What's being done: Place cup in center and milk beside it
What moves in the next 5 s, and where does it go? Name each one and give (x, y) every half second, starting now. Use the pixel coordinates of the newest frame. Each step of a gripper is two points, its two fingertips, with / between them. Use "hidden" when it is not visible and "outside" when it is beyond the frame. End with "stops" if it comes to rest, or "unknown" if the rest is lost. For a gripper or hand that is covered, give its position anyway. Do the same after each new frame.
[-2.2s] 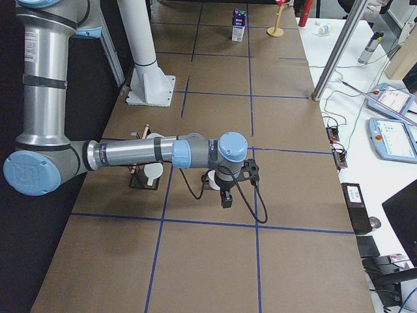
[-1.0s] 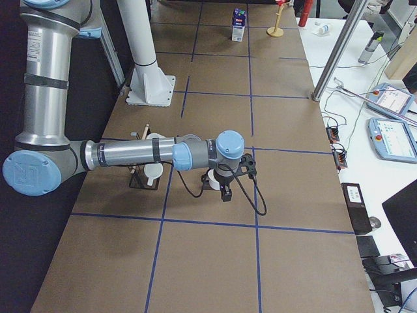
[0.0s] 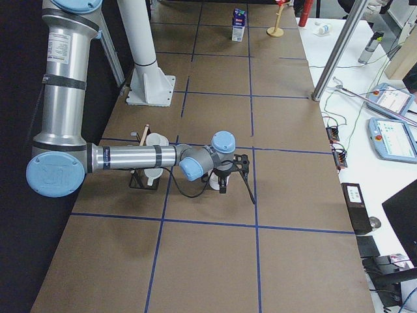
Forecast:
white cup: (217, 180) (219, 175) (223, 128) (230, 94) (237, 86) (237, 87) hidden hidden hidden hidden hidden
robot's left gripper: outside outside outside outside outside outside outside outside (237, 4)/(235, 10) (243, 8)/(241, 15) (244, 10)/(242, 16)
robot's right gripper: (222, 173)/(223, 190) (222, 176)/(222, 181) (223, 129)/(223, 130) (229, 91)/(229, 91) (235, 88)/(235, 89) (235, 85)/(234, 89) (240, 77)/(236, 91) (236, 110)/(234, 127) (231, 121)/(231, 138) stops

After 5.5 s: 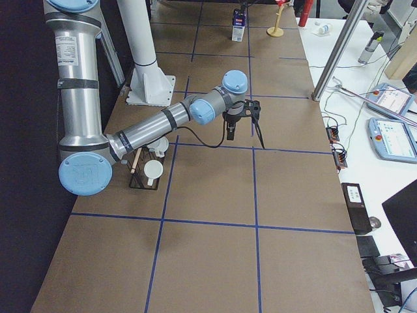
blue and white milk carton: (238, 25) (235, 26) (232, 27) (230, 37) (230, 56) (233, 65) (235, 69) stops
robot's left gripper: (243, 11)/(242, 18) (242, 14)/(240, 20) (240, 13)/(240, 16) (224, 31)/(225, 34) (229, 47)/(231, 51) (234, 55)/(236, 59) (237, 59)/(239, 63) (237, 54)/(239, 62) (235, 32)/(237, 38) (230, 6)/(229, 14) outside/(226, 5)

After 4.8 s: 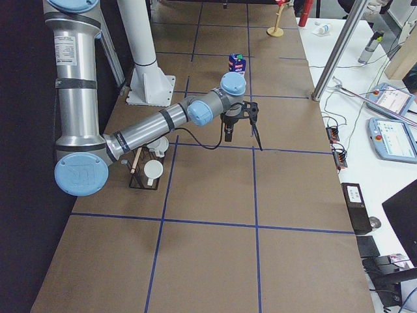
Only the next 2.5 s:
robot's left gripper: (229, 0)/(227, 8) outside/(225, 5) outside outside stops
robot's right gripper: (229, 122)/(228, 140) (227, 130)/(226, 149) (228, 139)/(228, 158) (227, 152)/(229, 173) stops

